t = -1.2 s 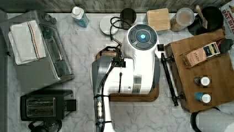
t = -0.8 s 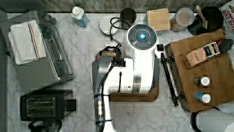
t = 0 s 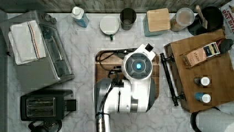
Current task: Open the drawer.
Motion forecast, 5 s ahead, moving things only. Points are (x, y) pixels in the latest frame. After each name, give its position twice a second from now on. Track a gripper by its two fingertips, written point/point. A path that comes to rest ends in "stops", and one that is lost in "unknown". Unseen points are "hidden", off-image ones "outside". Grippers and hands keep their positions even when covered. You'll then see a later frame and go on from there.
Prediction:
wooden drawer with black handle: (192, 73) (192, 73) (192, 73) (192, 73) (192, 73) (192, 73) (192, 73) (192, 73) (192, 73) (189, 73) (185, 75)
robot gripper: (127, 66)/(141, 72) (133, 75)/(149, 80) (154, 79)/(170, 84) (163, 81)/(178, 85) (163, 81)/(178, 85) (163, 81)/(177, 85) (163, 81)/(176, 84) (162, 80)/(175, 84) (164, 80)/(173, 83) (163, 81)/(169, 82) (160, 82)/(165, 83)

